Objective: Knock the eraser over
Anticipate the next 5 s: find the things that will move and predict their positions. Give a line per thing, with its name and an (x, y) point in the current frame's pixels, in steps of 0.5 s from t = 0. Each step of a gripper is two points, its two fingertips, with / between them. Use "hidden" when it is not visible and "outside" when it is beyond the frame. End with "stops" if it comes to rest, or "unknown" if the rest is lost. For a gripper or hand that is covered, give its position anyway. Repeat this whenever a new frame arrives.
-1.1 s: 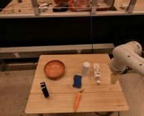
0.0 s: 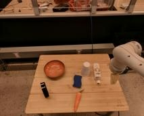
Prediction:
robot's right gripper: (112, 84)/(107, 68) (111, 84)/(107, 68) (105, 86)/(99, 69) (100, 88)/(92, 72) (97, 90)/(87, 74) (92, 91)/(81, 77) (85, 94)/(73, 81) (81, 96)/(68, 84) (78, 97)/(65, 86) (76, 97)/(62, 87) (74, 98)/(61, 88)

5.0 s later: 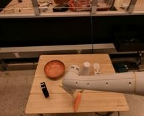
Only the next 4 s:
black rectangular eraser: (45, 90) (45, 90) (45, 90) (45, 90) (45, 90) (45, 90) (45, 90) (44, 90) (37, 92)
robot's right gripper: (74, 98)/(61, 88) (72, 99)/(58, 89) (70, 99)/(56, 91) (69, 100)/(55, 91) (67, 100)/(53, 91) (61, 98)/(51, 93) (55, 96)/(52, 94) (52, 94)/(51, 94) (47, 94)/(46, 93)

